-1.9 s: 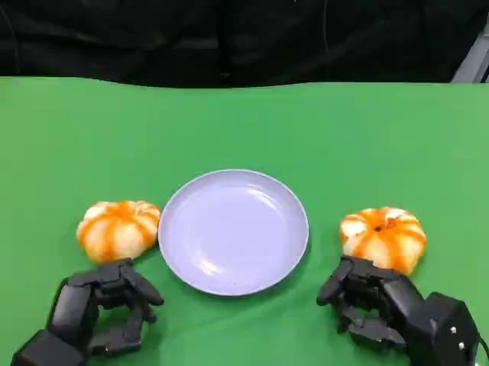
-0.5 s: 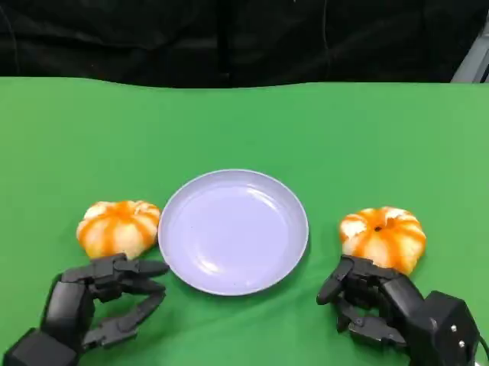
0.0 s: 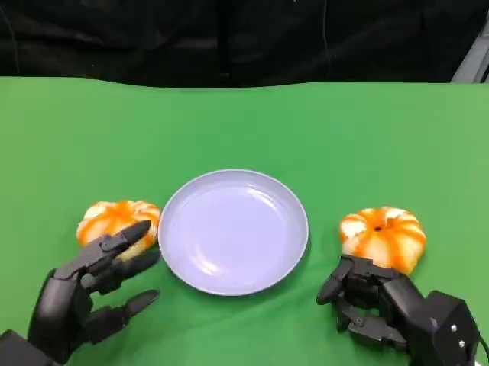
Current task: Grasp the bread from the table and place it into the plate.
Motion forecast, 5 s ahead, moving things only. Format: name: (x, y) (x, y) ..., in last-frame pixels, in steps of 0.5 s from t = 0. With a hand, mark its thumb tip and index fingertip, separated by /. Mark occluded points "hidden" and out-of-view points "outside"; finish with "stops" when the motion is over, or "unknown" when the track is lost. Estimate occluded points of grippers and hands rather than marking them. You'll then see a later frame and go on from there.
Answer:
left robot hand: (157, 293)/(149, 222) (140, 279)/(124, 195) (129, 256)/(119, 181) (134, 262)/(134, 202) (137, 266)/(137, 204) (136, 268)/(136, 204) (135, 270)/(134, 204) (131, 267)/(136, 205) (128, 265)/(137, 205) (124, 262)/(139, 206) (121, 257)/(140, 213)

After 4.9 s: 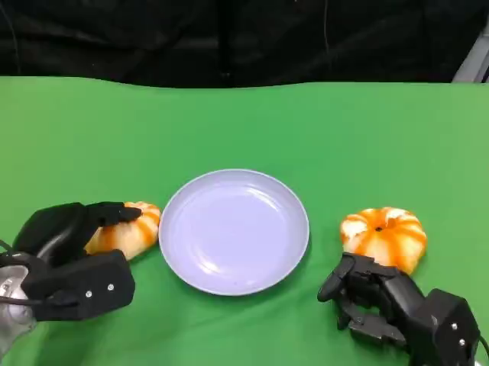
orange-striped bread roll: (121, 231) (122, 233) (128, 226) (130, 221) (129, 216) (128, 211) (159, 205) (189, 199) (219, 201) (236, 205) (244, 214)
left robot hand: (121, 257)/(140, 212) (121, 255)/(141, 216) (122, 253)/(145, 210) (123, 250)/(146, 204) (124, 247)/(144, 200) (125, 245)/(142, 196) (151, 239)/(173, 191) (178, 233)/(203, 187) (207, 232)/(235, 189) (223, 235)/(252, 193) (228, 243)/(257, 197)

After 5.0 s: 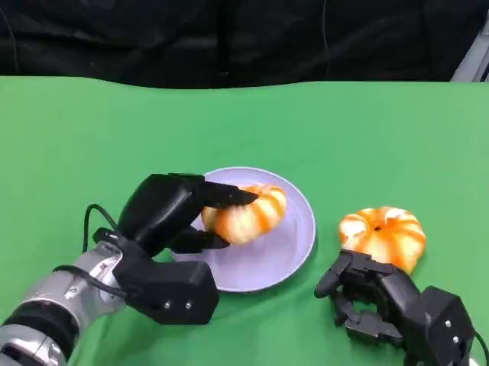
orange-striped bread roll: (244, 214) (245, 213) (245, 245) (245, 252) stops
left robot hand: (228, 243)/(257, 197) (229, 243)/(257, 194) (229, 254)/(248, 199) (228, 235)/(244, 175) (209, 210)/(216, 141) (164, 198)/(160, 126) (144, 211)/(137, 144) (133, 229)/(124, 169) (124, 246)/(116, 194) (123, 258)/(127, 216) (122, 270)/(138, 238)

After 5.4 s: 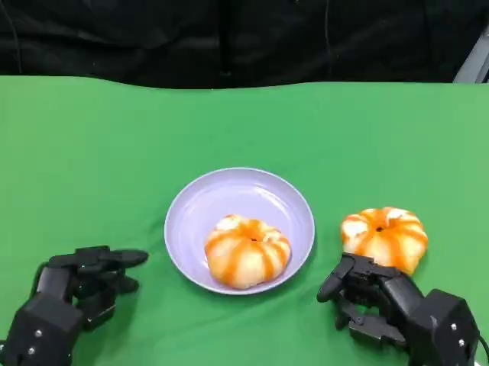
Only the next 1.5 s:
left robot hand: (121, 279)/(147, 255) (129, 284)/(153, 279) (139, 291)/(159, 292) (148, 299)/(165, 299)

